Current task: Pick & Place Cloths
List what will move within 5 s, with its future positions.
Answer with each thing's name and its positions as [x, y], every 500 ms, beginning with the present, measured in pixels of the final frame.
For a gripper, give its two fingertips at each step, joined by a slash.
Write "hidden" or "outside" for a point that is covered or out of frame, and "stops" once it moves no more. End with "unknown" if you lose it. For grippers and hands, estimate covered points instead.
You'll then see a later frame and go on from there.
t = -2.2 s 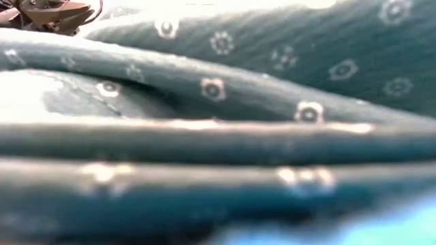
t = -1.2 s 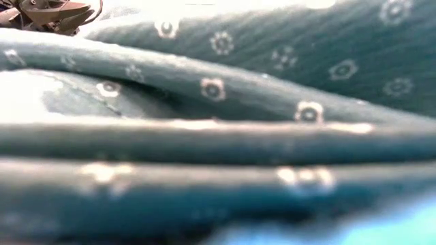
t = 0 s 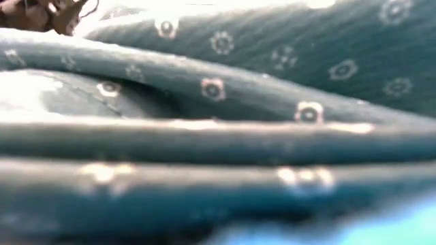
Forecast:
dark green patterned garment: [225, 119] [225, 119] [225, 119] [225, 119] [225, 119] [221, 117] [187, 102] [151, 71] [126, 17] [218, 37] [194, 82]
teal shorts with white mesh lining: hidden hidden hidden hidden hidden hidden [354, 102] [347, 103] [344, 105] stops
robot's left gripper: outside outside outside outside outside [197, 170]/[162, 179] [208, 50]/[208, 49] outside outside outside [251, 56]/[252, 56]

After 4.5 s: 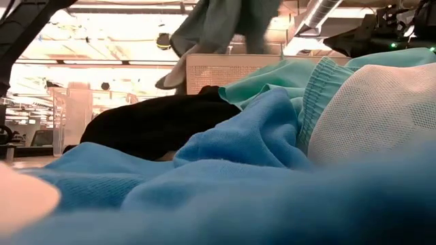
dark green patterned garment: [218, 37] [194, 82] [194, 83] [194, 83] [194, 83] [194, 83] [220, 76] [247, 69] hidden hidden hidden
robot's left gripper: outside [251, 56]/[252, 56] [248, 66]/[251, 64] [187, 17]/[197, 6] [167, 64]/[176, 58] [172, 74]/[181, 72] outside [255, 14]/[255, 14] [268, 45]/[272, 40] [238, 53]/[249, 41] [212, 4]/outside

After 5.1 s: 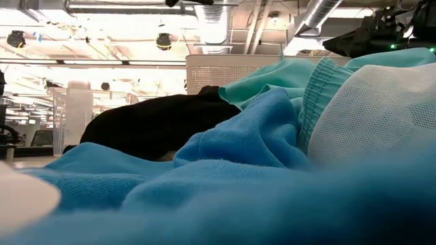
teal shorts with white mesh lining: [344, 105] [344, 105] [344, 105] [344, 107] [346, 110] [314, 76] [132, 45] [81, 42] [120, 50] [121, 56] [119, 62]
robot's left gripper: [212, 2]/outside [192, 78]/[206, 68] [261, 49]/[275, 38] [299, 76]/[311, 72] [276, 107]/[277, 108] outside outside outside outside outside outside

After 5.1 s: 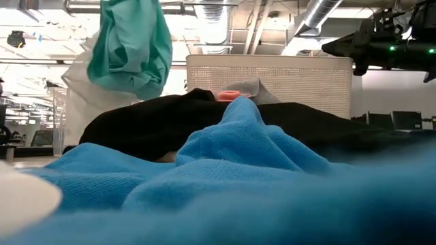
teal shorts with white mesh lining: [119, 63] [110, 68] [103, 73] [106, 79] [108, 81] [109, 84] [107, 92] [105, 104] [102, 111] [100, 115] [100, 118]
robot's left gripper: outside outside outside outside [150, 22]/[150, 22] [150, 7]/[150, 7] [138, 45]/[138, 45] [130, 87]/[130, 87] [118, 98]/[118, 98] [115, 115]/[115, 115] [110, 126]/[110, 126]

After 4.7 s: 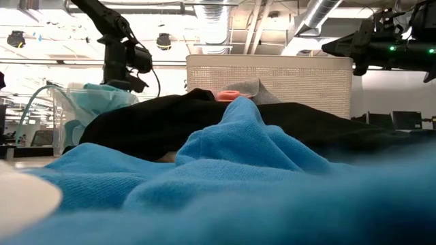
clear plastic bin: [94, 122] [98, 122] [102, 122] [103, 122] [104, 122] [104, 122] [103, 122] [103, 122] [103, 122] [105, 122] [108, 122]
robot's left gripper: [111, 119]/[111, 119] [111, 129]/[111, 129] [112, 136]/[112, 136] [110, 142]/[110, 142] [114, 124]/[116, 124] [115, 85]/[125, 80] [112, 74]/[112, 74] [97, 81]/[97, 81] [91, 96]/[91, 96] [102, 124]/[102, 124] [110, 142]/[110, 142]

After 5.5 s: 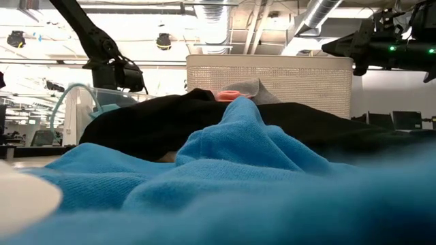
robot's left gripper: [113, 146]/[113, 146] [120, 125]/[122, 124] [128, 69]/[134, 61] [114, 42]/[116, 26] [151, 3]/outside [98, 54]/[103, 52] [66, 52]/[71, 51] [50, 72]/[69, 75] [48, 103]/[69, 105] [66, 108]/[69, 109] [87, 75]/[87, 75]

